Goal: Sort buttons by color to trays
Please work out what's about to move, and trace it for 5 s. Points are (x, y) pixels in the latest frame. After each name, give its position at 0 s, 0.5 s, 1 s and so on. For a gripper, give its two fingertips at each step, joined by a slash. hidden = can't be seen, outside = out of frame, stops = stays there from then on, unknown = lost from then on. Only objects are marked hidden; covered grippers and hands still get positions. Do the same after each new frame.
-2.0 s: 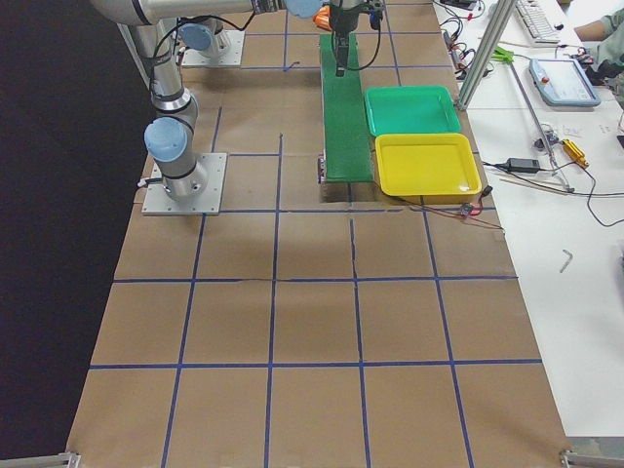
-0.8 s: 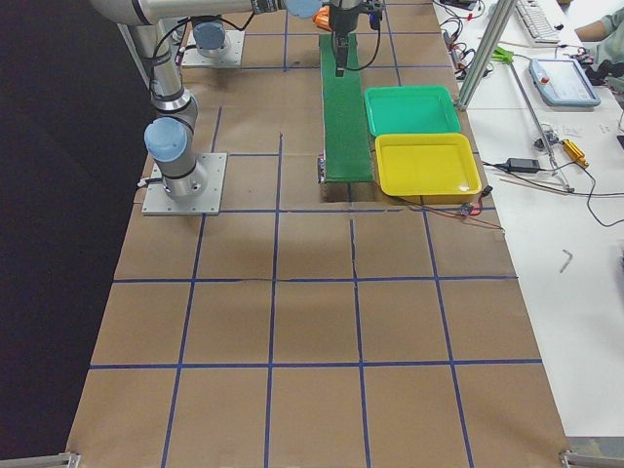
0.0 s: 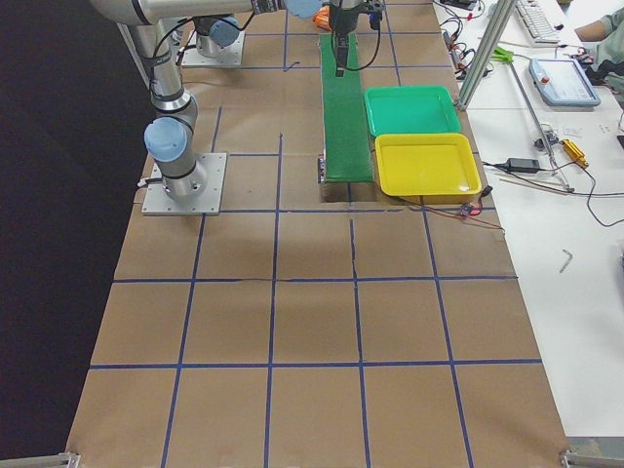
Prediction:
robot's left gripper: outside outside outside outside/(322, 1) (332, 10)/(316, 11) (329, 10)/(321, 11) (331, 3)/(323, 4) outside (350, 9)/(341, 9) (348, 37)/(339, 35) (340, 48)/(331, 47)
robot's right gripper: (339, 57)/(340, 76) (339, 57)/(340, 76) (339, 57)/(339, 75) (339, 57)/(339, 75) (339, 57)/(339, 75) (339, 57)/(339, 75) (339, 57)/(339, 75) (338, 57)/(339, 76) (334, 59)/(340, 77) (325, 66)/(340, 83) (316, 72)/(342, 83)

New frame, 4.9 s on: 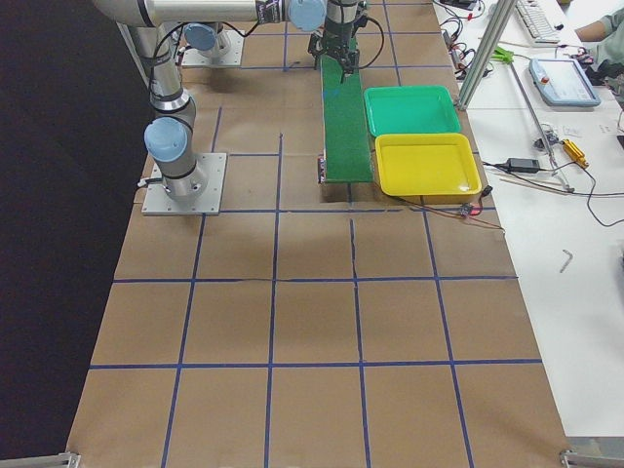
green push button: hidden hidden hidden hidden hidden (340, 86) (341, 94) (341, 102) (346, 108) (357, 110) (376, 100)
robot's left gripper: (341, 47)/(332, 46) (344, 36)/(327, 34) (338, 7)/(320, 10) (332, 11)/(320, 17) (329, 21)/(318, 27) (327, 21)/(321, 25) (338, 16)/(330, 19) (338, 34)/(328, 35) (339, 42)/(326, 42) (345, 29)/(325, 31) (340, 7)/(324, 12)
robot's right gripper: (318, 70)/(342, 82) (319, 81)/(347, 86) (327, 87)/(355, 88) (329, 85)/(356, 86) (334, 89)/(361, 89) (340, 85)/(364, 84) (339, 84)/(362, 83) (335, 93)/(357, 93) (338, 111)/(356, 112) (349, 113)/(360, 113) (373, 102)/(384, 101)

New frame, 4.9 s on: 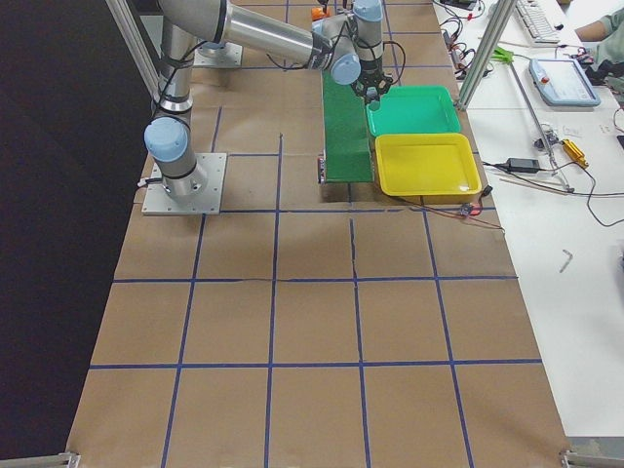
green push button: (372, 100) (388, 100) (392, 103) (389, 108) (387, 113) stops
orange cylinder: hidden hidden hidden hidden (338, 90) (339, 98) (339, 107) (340, 117) (340, 126) (341, 137) (341, 148)
robot's left gripper: (342, 11)/(324, 15) outside/(323, 3) outside/(322, 6) (322, 6)/(320, 15) (319, 13)/(318, 20) (319, 11)/(318, 16) (327, 0)/(324, 6) (338, 5)/(331, 9) (341, 31)/(330, 32) (342, 43)/(330, 43) (349, 28)/(330, 31)
robot's right gripper: (367, 104)/(378, 103) (386, 100)/(397, 99) (381, 99)/(400, 97) (367, 81)/(392, 80) (342, 57)/(368, 60) (332, 59)/(359, 62) stops

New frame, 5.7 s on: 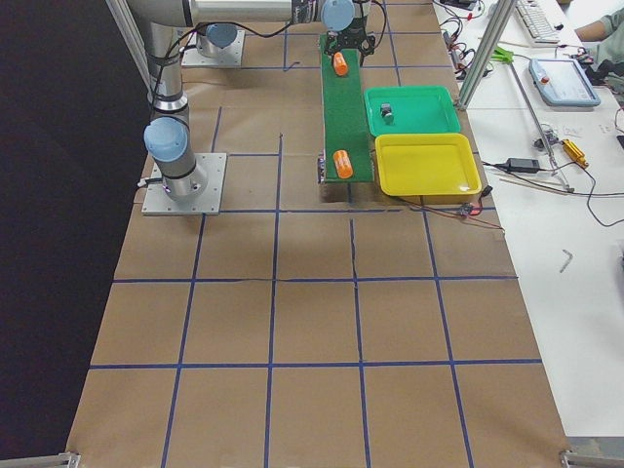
orange cylinder: (342, 164) (347, 192) (351, 220) stops
orange cylinder: (339, 64) (340, 73) (340, 81) (341, 89) (342, 98) (343, 107) (343, 117) (344, 127) (345, 137) (346, 148) (347, 159)
yellow push button: hidden hidden hidden hidden hidden hidden (338, 53) (338, 59) (339, 67) (340, 75) (341, 84)
robot's left gripper: (345, 5)/(328, 9) (348, 11)/(332, 15) (347, 19)/(332, 22) (344, 21)/(338, 23) (350, 21)/(343, 22) (344, 37)/(337, 37) (341, 49)/(333, 48) (349, 26)/(330, 27) (354, 12)/(335, 10) (355, 9)/(337, 6) (357, 12)/(341, 8)

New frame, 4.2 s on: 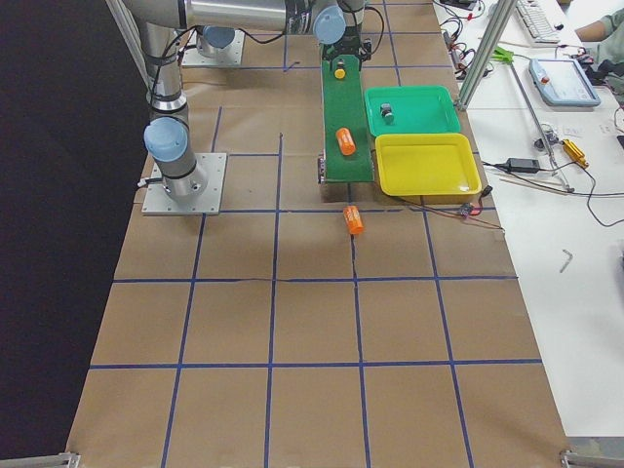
orange cylinder: (345, 141) (346, 153) (350, 166) (359, 181) (368, 197) (374, 201) (377, 198) stops
yellow push button: (339, 70) (340, 79) (341, 88) (342, 96) (343, 105) (350, 111) (362, 115) (373, 129) (384, 150) (389, 159) (388, 160)
robot's left gripper: (355, 11)/(337, 9) (355, 9)/(338, 6) (358, 13)/(341, 9) (357, 15)/(341, 11) (355, 16)/(340, 13) (354, 17)/(341, 14) (347, 10)/(338, 9) (346, 15)/(336, 15) (341, 35)/(331, 36) (342, 37)/(329, 38) (350, 13)/(334, 17)
robot's right gripper: (332, 69)/(358, 70) (339, 71)/(364, 71) (339, 77)/(362, 78) (332, 90)/(355, 92) (333, 96)/(354, 99) (340, 107)/(348, 108) (351, 107)/(360, 108) (380, 126)/(389, 125) (392, 148)/(402, 147) (378, 125)/(404, 123) (353, 82)/(379, 84)

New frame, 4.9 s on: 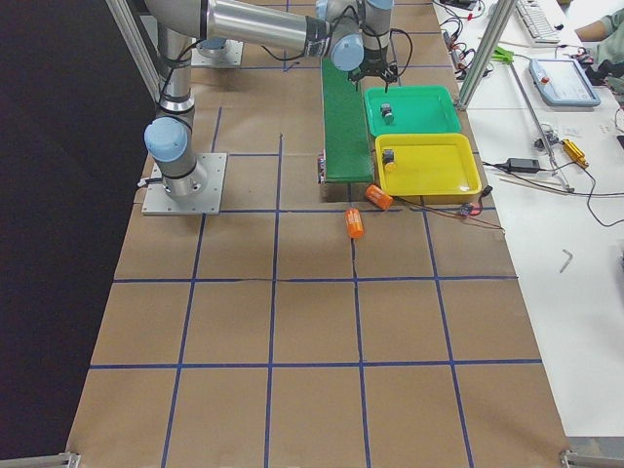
yellow push button: hidden hidden (338, 66) (339, 71) (340, 79) (341, 87) (344, 94) (349, 101) (354, 107) (385, 122) (410, 138)
robot's left gripper: (349, 18)/(332, 22) outside/(341, 6) outside outside/(354, 5) (355, 4)/(350, 11) (355, 0)/(352, 4) (356, 3)/(350, 6) (357, 24)/(349, 25) (342, 45)/(333, 43) (340, 49)/(328, 47) (346, 27)/(325, 27)
robot's right gripper: (359, 90)/(385, 92) (340, 69)/(366, 72) (334, 71)/(360, 71) (333, 74)/(357, 71) (329, 76)/(353, 75) (329, 81)/(353, 81) (326, 95)/(348, 95) (334, 108)/(348, 109) (347, 111)/(359, 110) (382, 123)/(394, 120) (407, 144)/(419, 141)

